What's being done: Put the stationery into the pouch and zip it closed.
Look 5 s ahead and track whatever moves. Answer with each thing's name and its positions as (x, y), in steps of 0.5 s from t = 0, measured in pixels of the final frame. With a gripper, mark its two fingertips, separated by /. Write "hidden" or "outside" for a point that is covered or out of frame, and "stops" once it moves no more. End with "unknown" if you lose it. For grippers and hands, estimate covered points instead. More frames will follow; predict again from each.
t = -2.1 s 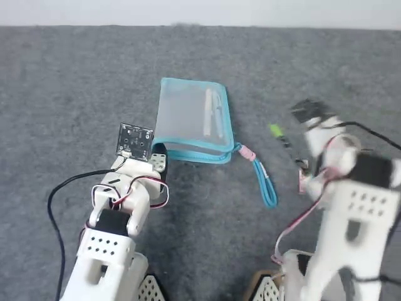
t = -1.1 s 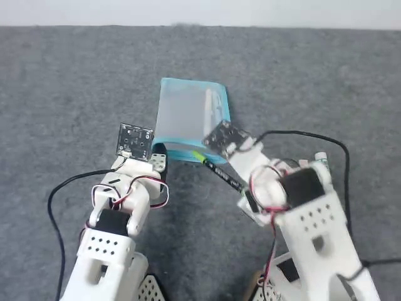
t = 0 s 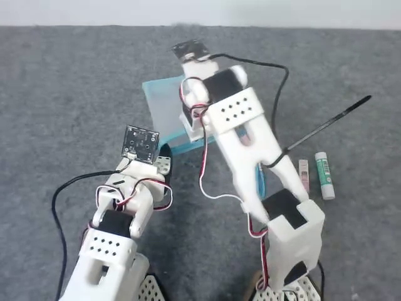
translucent pouch with blue trim: (187, 111) (189, 114) (192, 119) (192, 119) (192, 119) (192, 119) (192, 119) (192, 119) (193, 119) (194, 119) (200, 120)
green and black highlighter: (182, 108) (181, 108) (179, 108) (179, 108) (179, 108) (179, 108) (179, 108) (179, 108) (180, 108) (180, 108) (192, 108)
green and white glue stick: (325, 176) (325, 176) hidden hidden (324, 175) (325, 172) (309, 166) (275, 173) (241, 177) (211, 168) hidden
cream white pen: hidden hidden (193, 108) (193, 108) (193, 108) (193, 108) (193, 108) (193, 108) (194, 109) (195, 109) (205, 109)
left gripper: (161, 144)/(166, 144) (162, 145)/(167, 144) (162, 145)/(167, 145) (162, 146)/(167, 146) (162, 147)/(167, 148) (162, 147)/(167, 148) (162, 147)/(167, 148) (162, 147)/(167, 148) (162, 147)/(167, 147) (163, 146)/(168, 146) (178, 151)/(183, 152)
right gripper: (187, 124)/(199, 119) (225, 128)/(239, 123) (289, 146)/(307, 141) (311, 170)/(330, 165) (318, 175)/(335, 170) (320, 176)/(332, 171) (306, 172)/(317, 167) (275, 181)/(284, 173) (241, 184)/(249, 176) (210, 174)/(218, 166) (218, 150)/(227, 143)

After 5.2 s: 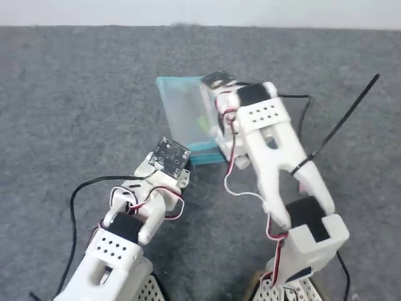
left gripper: (184, 154)/(189, 155) (185, 154)/(190, 155) (184, 154)/(189, 155) (182, 153)/(187, 154) (182, 153)/(187, 154) (180, 153)/(185, 154) (176, 152)/(181, 153) (171, 150)/(176, 152) (168, 150)/(173, 151) stops
right gripper: (221, 140)/(231, 134) (227, 139)/(237, 133) (207, 136)/(217, 130) (190, 135)/(201, 128) (194, 137)/(207, 128) (215, 148)/(229, 140) (244, 160)/(259, 154) (274, 173)/(289, 167) (293, 176)/(310, 171) (297, 168)/(313, 164) (297, 170)/(309, 168)

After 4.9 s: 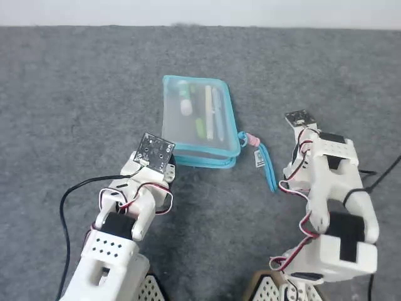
translucent pouch with blue trim: (200, 122) (200, 122) (201, 121) (205, 121) (210, 120) (208, 120) (200, 119) (200, 119) (201, 120) (200, 121) (196, 120)
green and black highlighter: (197, 112) (197, 112) (198, 111) (202, 111) (206, 112) (204, 111) (195, 110) (195, 110) (196, 110) (195, 110) (192, 109)
green and white glue stick: (184, 98) (184, 98) (185, 98) (189, 99) (195, 100) (191, 100) (175, 100) (176, 100) (179, 99) (177, 99) (173, 97)
pink rectangular eraser: (304, 177) hidden hidden (234, 172) (206, 166) hidden (209, 149) hidden (197, 122) (195, 122) (192, 120)
cream white pen: (209, 112) (209, 112) (210, 112) (214, 112) (219, 112) (219, 112) hidden hidden (209, 110) (208, 110) (204, 109)
pale blue pen: (219, 114) (219, 114) (220, 114) (223, 113) (228, 113) (228, 113) hidden hidden (218, 111) (216, 111) (212, 109)
left gripper: (168, 150)/(173, 152) (168, 150)/(173, 152) (169, 150)/(174, 151) (174, 150)/(179, 151) (182, 154)/(187, 155) (184, 153)/(189, 155) (184, 152)/(189, 153) (182, 151)/(187, 152) (176, 151)/(181, 152) stops
right gripper: (298, 171)/(310, 169) (296, 168)/(307, 165) (275, 172)/(284, 168) (233, 178)/(240, 173) (203, 170)/(211, 164) (194, 145)/(203, 140) (193, 130)/(206, 123) (201, 130)/(214, 124) (239, 140)/(252, 136) (255, 151)/(268, 147) (246, 150)/(258, 144)

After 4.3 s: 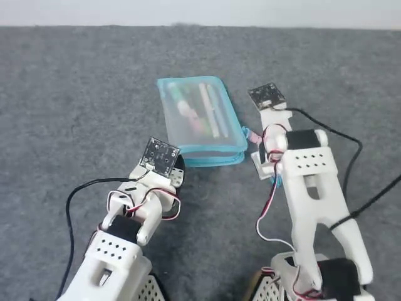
translucent pouch with blue trim: (201, 121) (198, 120) (194, 119) (190, 119) (185, 117) (197, 120) (200, 121) (204, 123) stops
green and black highlighter: (197, 110) (193, 110) (190, 109) (186, 108) (180, 108) (197, 108) (201, 110) (205, 112) stops
green and white glue stick: (179, 100) (175, 98) (170, 96) (166, 95) (159, 95) (175, 97) (182, 97) (188, 97) stops
pink rectangular eraser: (197, 122) (193, 121) (190, 119) (186, 118) (182, 116) (196, 119) (200, 121) (204, 123) stops
cream white pen: (209, 110) (206, 109) (202, 108) (198, 107) (191, 103) (209, 108) (213, 110) (217, 112) stops
pale blue pen: (218, 111) (214, 110) (210, 109) (206, 107) (200, 103) (217, 108) (221, 110) (226, 112) stops
right gripper: (259, 152)/(272, 148) (249, 150)/(262, 145) (240, 149)/(252, 143) (231, 147)/(242, 140) (227, 144)/(234, 139) (244, 152)/(249, 149) (239, 166)/(244, 162) (234, 180)/(239, 175) (233, 182)/(239, 178) (235, 178)/(240, 174) (237, 174)/(242, 170)

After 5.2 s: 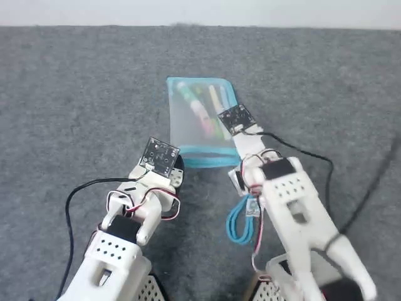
translucent pouch with blue trim: (206, 123) (215, 128) (224, 136) (228, 144) (229, 144) (227, 142) (224, 137) (224, 136) (221, 131) (215, 126) (208, 121)
green and black highlighter: (208, 113) (222, 121) (235, 132) (242, 141) (242, 142) (239, 139) (234, 133) (236, 132) (233, 127) (227, 122) (221, 117)
green and white glue stick: (190, 98) (205, 101) (222, 108) (234, 115) (234, 115) (230, 110) (223, 105) (222, 107) (217, 104) (206, 101) (195, 99)
pink rectangular eraser: (206, 123) (215, 129) (224, 137) (231, 144) (231, 145) (228, 143) (224, 138) (226, 137) (224, 134) (217, 128) (210, 122)
cream white pen: (219, 113) (231, 121) (244, 134) (251, 146) (251, 146) (247, 143) (242, 136) (244, 134) (241, 129) hidden hidden
pale blue pen: (228, 114) (239, 123) (251, 137) (258, 149) (258, 149) (254, 146) (250, 140) (252, 136) (249, 132) hidden hidden
right gripper: (237, 172)/(243, 169) (218, 185)/(224, 180) (203, 194)/(208, 188) (201, 197)/(210, 181) (211, 199)/(231, 169) (223, 202)/(243, 172) (224, 198)/(240, 166) (224, 190)/(242, 152) (222, 184)/(237, 158) (223, 169)/(234, 152) (225, 155)/(232, 147)

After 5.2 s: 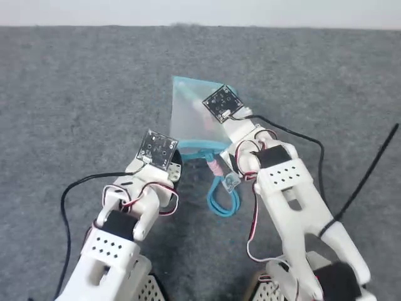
translucent pouch with blue trim: (206, 119) (204, 114) (203, 108) (201, 106) (201, 108) (203, 109) (213, 112) (222, 114) (233, 119) (231, 124) (226, 126)
green and black highlighter: (219, 115) (219, 112) (219, 109) (219, 108) (219, 110) (221, 112) (231, 116) (241, 118) (252, 120) (248, 123) (242, 123)
green and white glue stick: (191, 98) (193, 91) (194, 84) (195, 81) (195, 83) (198, 86) (213, 88) (224, 90) (235, 92) stops
pink rectangular eraser: (207, 119) hidden hidden hidden hidden (213, 115) (224, 117) (231, 118) (241, 120) (237, 124) (230, 125)
cream white pen: hidden hidden hidden hidden hidden hidden (240, 117) (248, 118) (258, 122) (254, 126) (248, 127)
pale blue pen: hidden hidden hidden hidden hidden hidden hidden (256, 120) (264, 124) (260, 129) (254, 130)
left gripper: (172, 149)/(177, 149) (180, 151)/(193, 156) (187, 153)/(208, 162) (195, 154)/(217, 166) (191, 151)/(204, 158) (174, 146)/(181, 147) (153, 141)/(159, 141) (154, 143)/(160, 143) (152, 142)/(166, 143) (153, 143)/(176, 145) (147, 145)/(179, 145)
right gripper: (225, 149)/(231, 144) (222, 145)/(228, 141) (219, 142)/(224, 137) (217, 142)/(223, 138) (220, 146)/(225, 142) (225, 148)/(230, 144) (236, 151)/(241, 146) (245, 154)/(250, 150) (252, 159)/(260, 155) (257, 169)/(273, 159) (259, 174)/(280, 162)

